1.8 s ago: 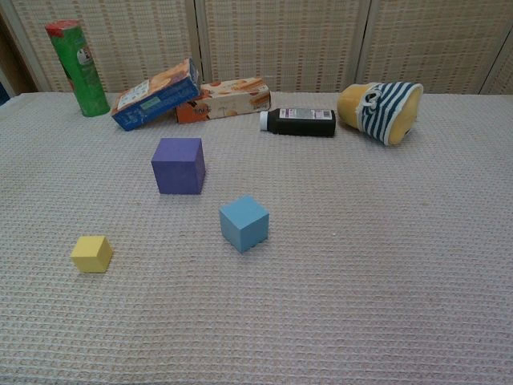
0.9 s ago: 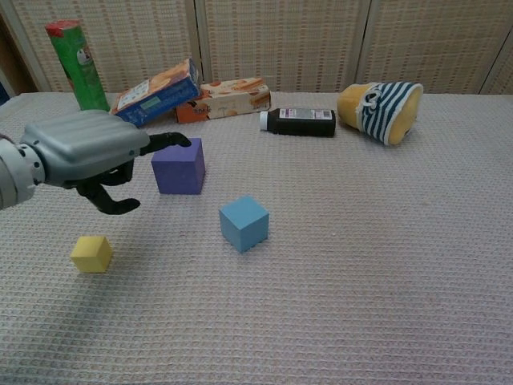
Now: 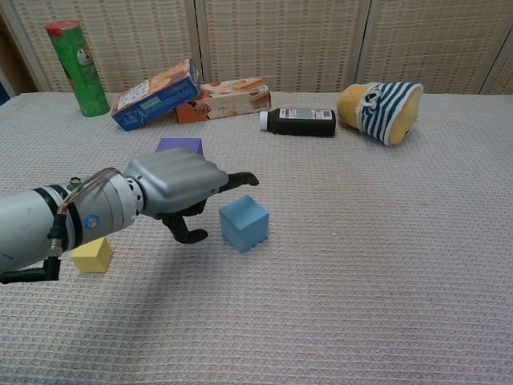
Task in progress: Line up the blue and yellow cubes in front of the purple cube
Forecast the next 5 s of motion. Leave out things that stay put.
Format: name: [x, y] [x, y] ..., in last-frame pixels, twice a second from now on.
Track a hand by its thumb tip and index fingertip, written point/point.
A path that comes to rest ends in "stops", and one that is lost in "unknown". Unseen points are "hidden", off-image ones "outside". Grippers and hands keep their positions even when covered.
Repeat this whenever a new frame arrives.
blue cube: [244, 223] [244, 223] [236, 216] [174, 200] [167, 202] [170, 205] [168, 204] [168, 204] [168, 204] [170, 202] [174, 199]
robot hand: [206, 233]/[257, 183] [220, 238]/[260, 204] [220, 226]/[250, 196] [163, 209]/[185, 179] [156, 210]/[177, 181] [159, 214]/[180, 184] [158, 212]/[184, 178] [145, 214]/[177, 174] [132, 231]/[160, 202] [133, 248]/[163, 221] [140, 253]/[175, 217]

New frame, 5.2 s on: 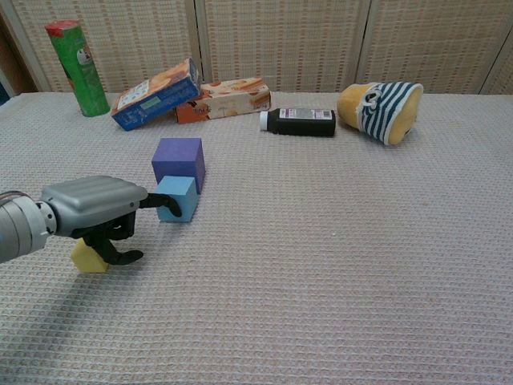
yellow cube: [92, 254] [92, 254] [92, 254] [92, 254] [92, 254] [92, 254] [90, 252] [89, 252] [88, 250] [95, 238] [149, 223]
robot hand: [142, 253]/[179, 215] [142, 247]/[176, 209] [140, 246]/[174, 209] [124, 250]/[161, 210] [84, 263]/[121, 224] [89, 266]/[113, 239] [96, 261]/[109, 242] [92, 264]/[122, 225] [83, 262]/[105, 233] [90, 249]/[107, 223] [144, 235]/[159, 208]

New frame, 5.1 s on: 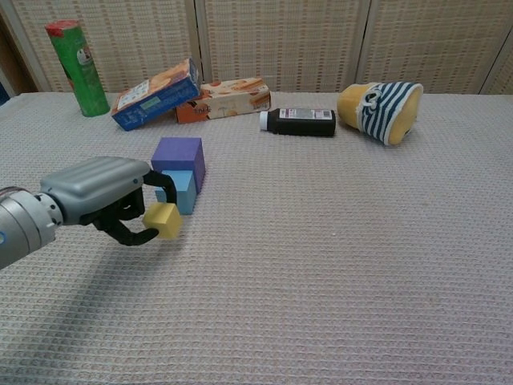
robot hand: [157, 232]/[172, 205] [168, 231]/[182, 204] [167, 230]/[180, 205] [164, 231]/[178, 206] [162, 232]/[176, 207] [162, 233]/[175, 207] [161, 235]/[180, 208] [158, 236]/[178, 206] [150, 257]/[176, 223] [144, 273]/[173, 236] [143, 272]/[172, 235]

